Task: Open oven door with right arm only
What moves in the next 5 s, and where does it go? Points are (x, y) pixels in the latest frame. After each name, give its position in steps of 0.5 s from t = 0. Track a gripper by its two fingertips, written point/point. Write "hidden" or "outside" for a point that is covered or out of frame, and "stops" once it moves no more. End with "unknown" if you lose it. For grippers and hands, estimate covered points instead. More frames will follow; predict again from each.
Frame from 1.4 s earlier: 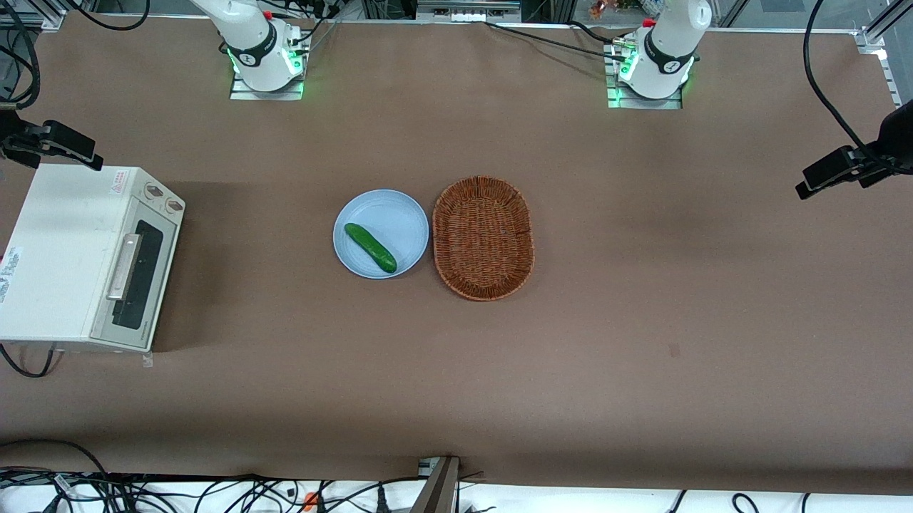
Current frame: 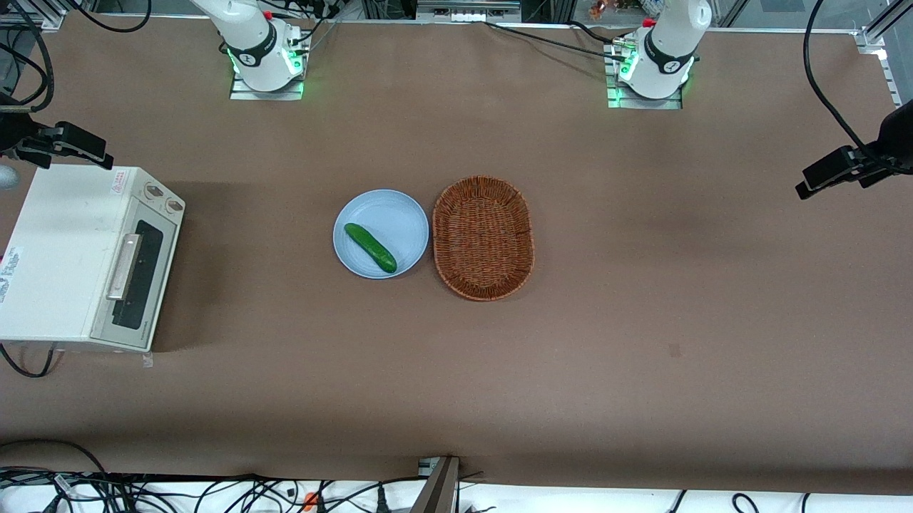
toaster oven door: (135, 278) (135, 278) (135, 278) (135, 278) (135, 278) (135, 278) (135, 278) (136, 278) (143, 276) (157, 276) (177, 279)
gripper: (53, 164)/(109, 165) (60, 165)/(117, 165) (82, 173)/(135, 172) (135, 204)/(163, 202) (138, 230)/(139, 230) (135, 251)/(136, 251) (117, 251)/(117, 251) (121, 254)/(122, 254) (141, 256)/(142, 256) (179, 264)/(179, 264) (218, 277)/(218, 277)

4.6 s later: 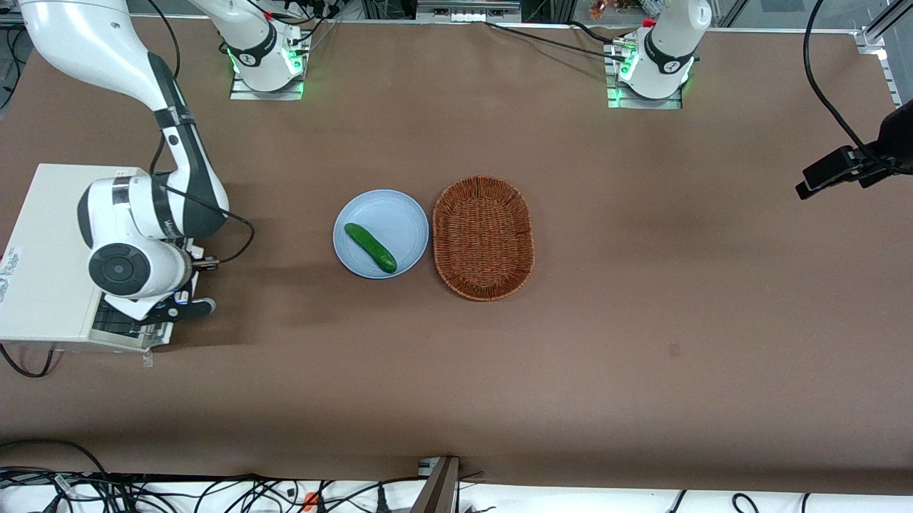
toaster oven door: (161, 276) (183, 280) (194, 285) stops
gripper: (191, 267)/(191, 267) (226, 280)/(227, 280) (238, 286)/(238, 286) (239, 285)/(239, 285) (251, 285)/(251, 285) (240, 293)/(250, 293) (189, 284)/(230, 285) (122, 232)/(172, 234) (52, 174)/(109, 178) (56, 150)/(110, 155) (49, 158)/(104, 164)

